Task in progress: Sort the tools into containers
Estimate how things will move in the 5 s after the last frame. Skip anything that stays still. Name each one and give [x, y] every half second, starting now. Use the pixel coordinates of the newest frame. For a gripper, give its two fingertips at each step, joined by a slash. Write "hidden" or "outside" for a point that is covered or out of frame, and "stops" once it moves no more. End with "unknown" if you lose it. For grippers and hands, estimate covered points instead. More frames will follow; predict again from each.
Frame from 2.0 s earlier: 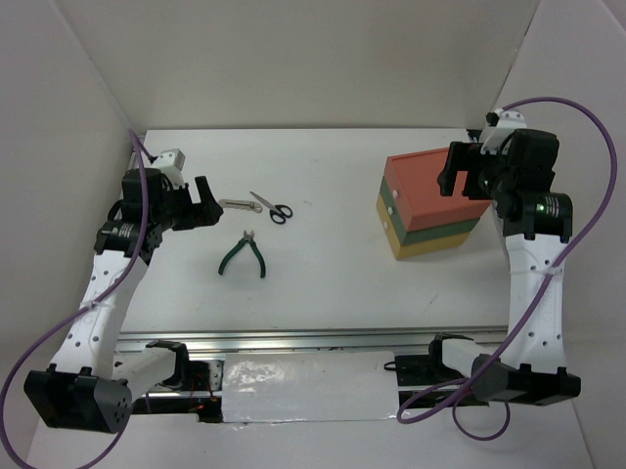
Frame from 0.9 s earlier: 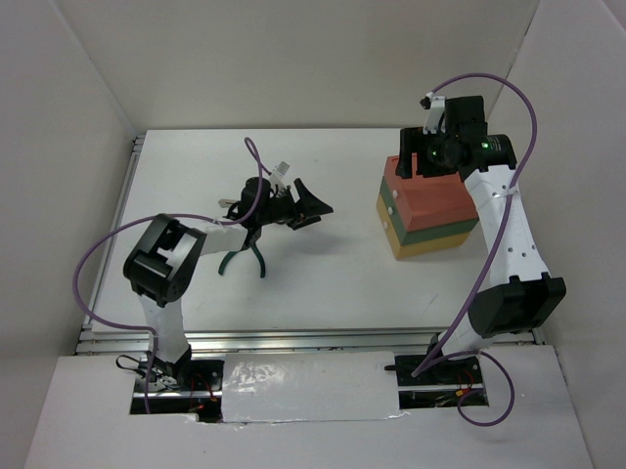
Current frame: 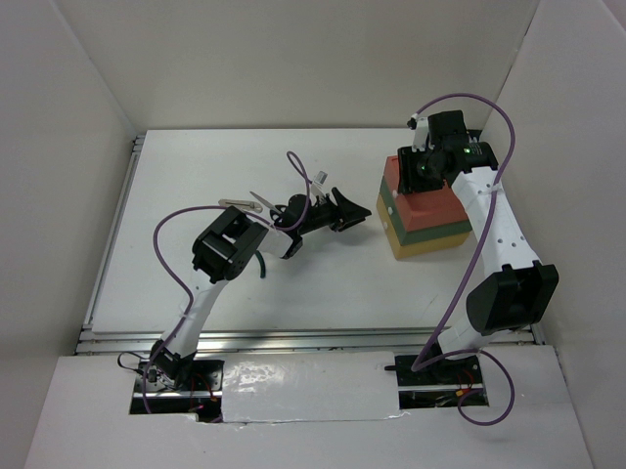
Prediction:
yellow drawer: [420, 224] [420, 224] [420, 224] [420, 224] [420, 224] [420, 224] [415, 224] [407, 224] [391, 224] [376, 227] [375, 228]
robot's left gripper: [364, 218]/[370, 212] [371, 223]/[376, 218] [378, 225]/[383, 221] [381, 226]/[385, 221] [383, 228]/[387, 224] [385, 226]/[388, 224] [380, 227]/[382, 224] [372, 227]/[374, 224] [354, 225]/[357, 222] [340, 234]/[343, 231] [330, 230]/[338, 223]

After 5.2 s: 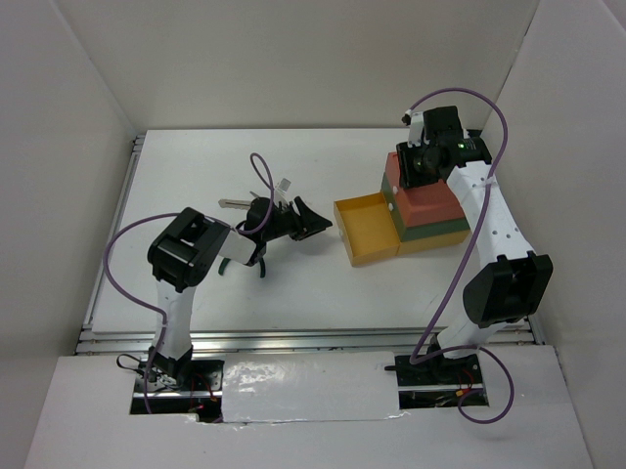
green-handled pliers: [244, 253] [244, 253] [244, 253] [244, 253] [248, 246] [262, 232] [312, 211] [345, 209] [354, 217] [360, 218] [361, 218]
robot's left gripper: [324, 227]/[330, 222] [260, 193]/[270, 193] [193, 254]/[213, 254] [206, 261]/[224, 262] [216, 267]/[226, 268] [236, 251]/[237, 251] [295, 208]/[295, 208] [323, 217]/[324, 217] [328, 225]/[328, 225] [335, 226]/[336, 227] [337, 229]/[337, 230]
robot's right gripper: [402, 185]/[413, 183] [393, 184]/[422, 179] [394, 185]/[423, 179] [397, 184]/[427, 179] stops

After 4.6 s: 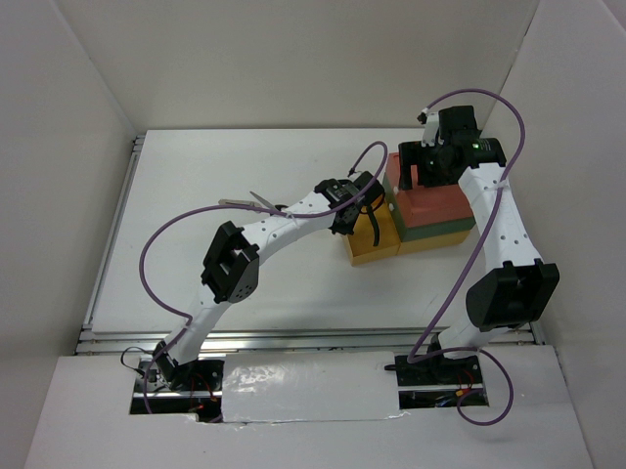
green-handled pliers: [360, 220] [361, 218] [345, 178] [344, 176] [346, 175] [346, 175] [346, 175] [346, 175] [344, 183] [340, 195] [346, 207]
robot's left gripper: [336, 228]/[336, 228] [337, 229]/[338, 229] [320, 197]/[321, 197] [320, 197]/[321, 197] [316, 193]/[328, 195] [287, 182]/[296, 178] [314, 188]/[320, 186] [315, 191]/[320, 190] [316, 195]/[319, 194] [307, 199]/[310, 198] [315, 213]/[319, 212]
robot's right gripper: [401, 186]/[431, 183] [401, 185]/[430, 182] [391, 170]/[419, 166] [356, 172]/[373, 171] [352, 184]/[354, 184] [353, 183]/[355, 184] [353, 184]/[355, 184] [353, 184]/[354, 185] [350, 182]/[359, 185] [374, 157]/[391, 163] [391, 144]/[412, 148]

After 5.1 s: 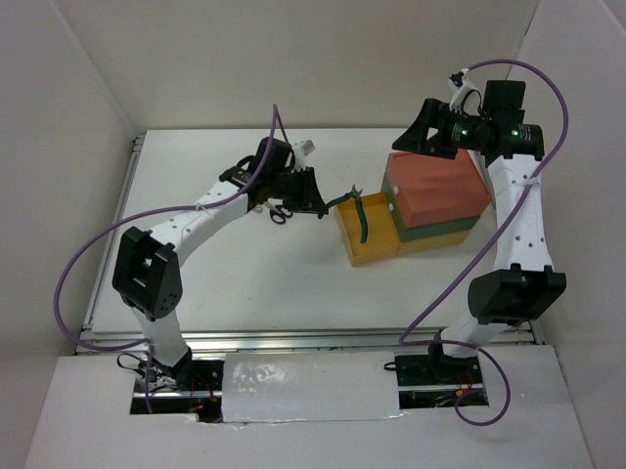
green-handled pliers: [349, 210] [357, 216] [363, 214] [366, 216] [370, 218] [372, 220] [373, 223] stops
robot's left gripper: [323, 212]/[327, 211] [334, 214]/[339, 214] [340, 210]/[344, 209] [344, 214]/[348, 214] [349, 212]/[353, 212] [352, 215]/[356, 215] [349, 209]/[367, 207] [334, 185]/[334, 185] [316, 218]/[317, 218] [324, 231]/[325, 231] [342, 228]/[343, 227]
robot's right gripper: [393, 145]/[415, 149] [401, 149]/[420, 153] [400, 153]/[419, 156] [399, 157]/[418, 160] [399, 161]/[415, 163] [399, 161]/[415, 163] [398, 163]/[414, 165] [396, 167]/[408, 167] [400, 175]/[409, 174] [400, 179]/[406, 178] [399, 180]/[402, 179]

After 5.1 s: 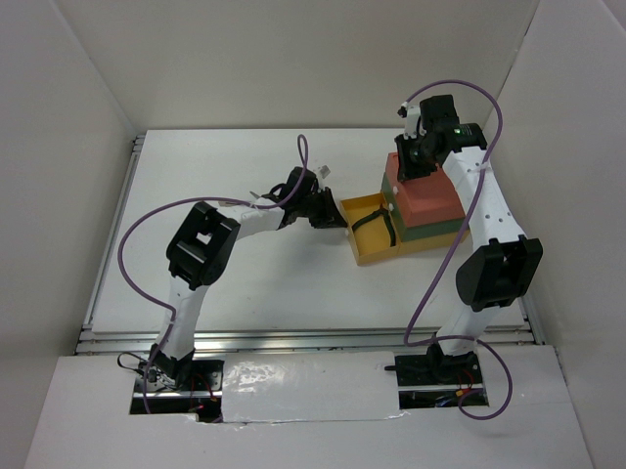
green-handled pliers: [378, 223] [396, 220] [407, 218] hidden hidden hidden hidden hidden hidden hidden hidden
yellow drawer: [380, 227] [399, 224] [411, 222] [418, 221] stops
robot's left gripper: [346, 225]/[347, 225] [364, 221]/[365, 220] [378, 218]/[379, 217] [386, 217]/[388, 216] [358, 224]/[361, 221] [353, 198]/[360, 193] [373, 210]/[380, 204] [381, 209]/[387, 204] [385, 209]/[390, 205] stops

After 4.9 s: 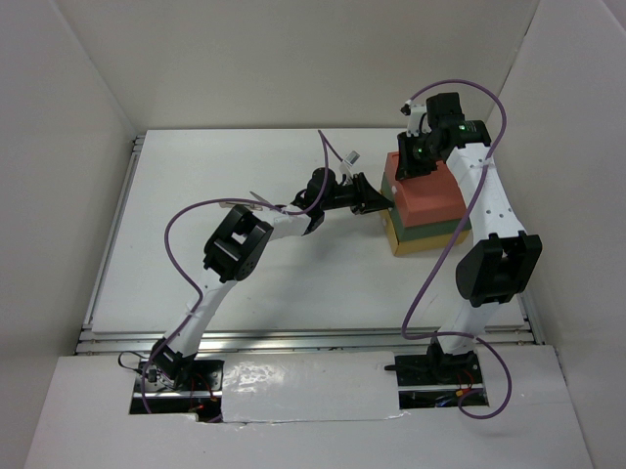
green drawer: [426, 205] [415, 207] [398, 209] stops
robot's left gripper: [390, 207]/[392, 205] [378, 208]/[380, 206] [361, 212]/[363, 211] [355, 213]/[358, 212] [351, 218]/[358, 213] [332, 203]/[342, 200] [250, 168]/[270, 179] [242, 164]/[247, 174] [249, 191]/[252, 204] [251, 197]/[254, 208] [253, 198]/[255, 207]
robot's right gripper: [396, 178]/[399, 178] [396, 178]/[399, 178] [397, 179]/[400, 178] [397, 179]/[400, 178] [396, 179]/[400, 178] [386, 179]/[404, 177] [389, 179]/[410, 176] [387, 169]/[409, 165] [386, 171]/[407, 166] stops

